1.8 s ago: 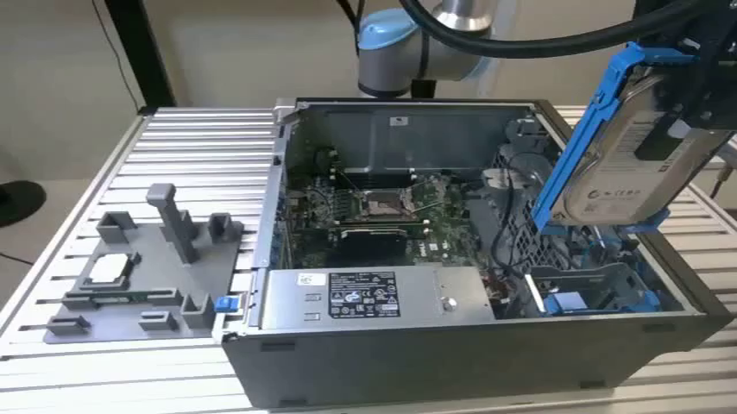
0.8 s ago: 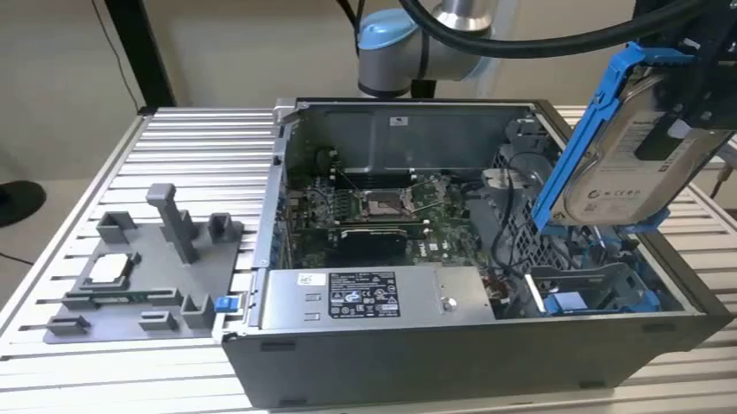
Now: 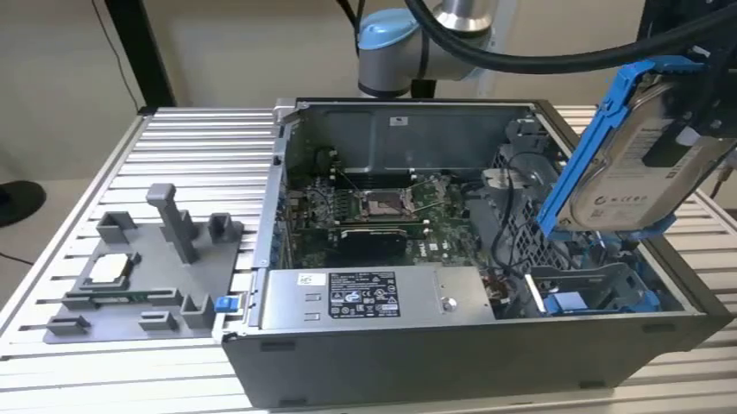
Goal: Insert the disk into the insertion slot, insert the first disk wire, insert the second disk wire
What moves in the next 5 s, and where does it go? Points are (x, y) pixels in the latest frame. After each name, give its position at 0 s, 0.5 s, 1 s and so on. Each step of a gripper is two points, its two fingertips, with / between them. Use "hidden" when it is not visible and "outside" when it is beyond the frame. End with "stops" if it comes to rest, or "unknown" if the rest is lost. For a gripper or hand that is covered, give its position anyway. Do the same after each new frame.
hard disk in blue caddy: (646, 152) (648, 162) (651, 171) (648, 179) (645, 186) (641, 193) (636, 202) (631, 213) (626, 221) (621, 228) (616, 235)
gripper: (645, 152)/(645, 152) (649, 164)/(649, 164) (650, 174)/(650, 174) (648, 185)/(648, 185) (645, 188)/(645, 188) (642, 194)/(642, 194) (637, 202)/(637, 202) (639, 211)/(639, 211) (637, 218)/(637, 218) (631, 225)/(631, 225) (626, 232)/(626, 232)

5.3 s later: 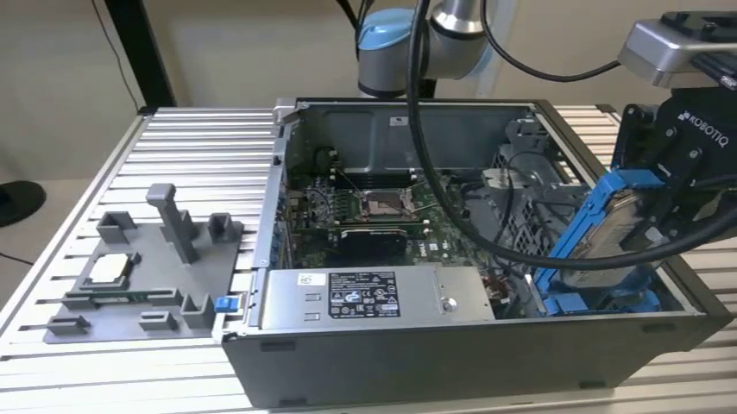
hard disk in blue caddy: (613, 239) (608, 245) (603, 252) (595, 262) (575, 291) (571, 297) stops
gripper: (623, 236)/(623, 236) (618, 242)/(618, 242) (613, 249)/(613, 249) (599, 213)/(644, 276) (604, 196)/(659, 269) (611, 181)/(670, 254) (599, 173)/(655, 241) (579, 171)/(628, 234) (570, 169)/(618, 229) stops

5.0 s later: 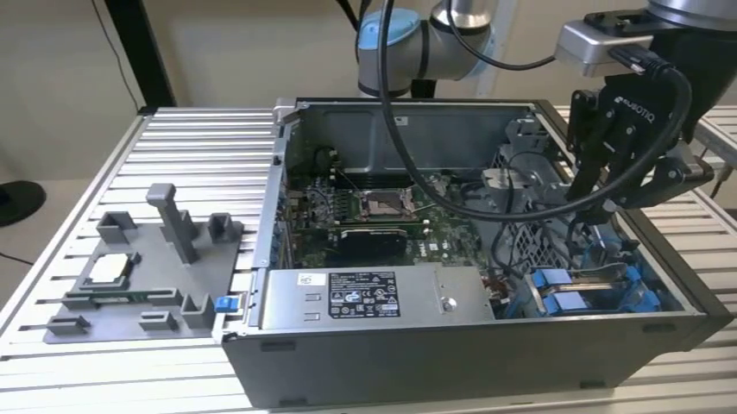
black disk wire with connector: (579, 215) (579, 215) (579, 215) (578, 213) (578, 213) (579, 214) (581, 220) (584, 226) stops
gripper: (567, 173)/(619, 232) (566, 173)/(620, 232) (566, 173)/(622, 231) (567, 173)/(623, 231) (588, 209)/(588, 209) (589, 211)/(589, 211) (597, 220)/(597, 220) (605, 231)/(605, 231) (608, 237)/(608, 237) stops

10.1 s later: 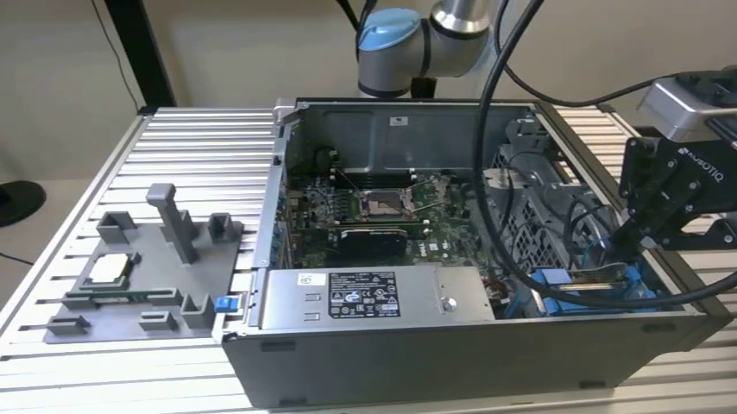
gripper: (622, 247)/(622, 247) (627, 248)/(627, 248) (627, 248)/(627, 248) (626, 248)/(626, 248) (626, 249)/(626, 249) (625, 249)/(625, 249) (623, 252)/(623, 252) (618, 254)/(618, 254) (615, 258)/(615, 258) stops

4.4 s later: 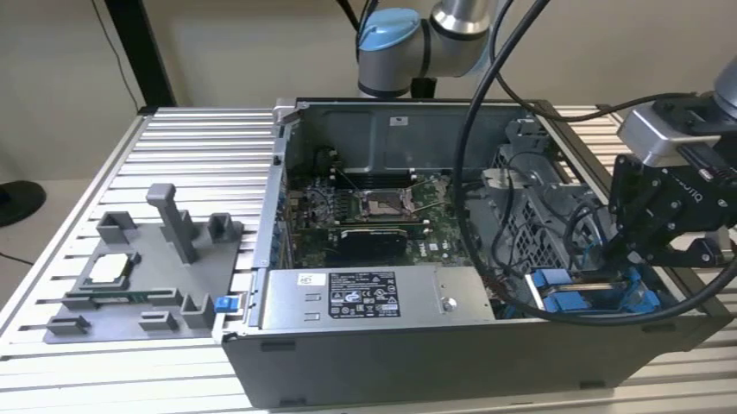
gripper: (613, 260)/(613, 260) (612, 261)/(612, 261) (612, 262)/(612, 262) (612, 262)/(612, 262) (611, 263)/(611, 263) (610, 264)/(610, 264) (609, 266)/(609, 266) (605, 271)/(605, 271) (596, 236)/(630, 296) (604, 217)/(647, 286) (609, 206)/(654, 275)

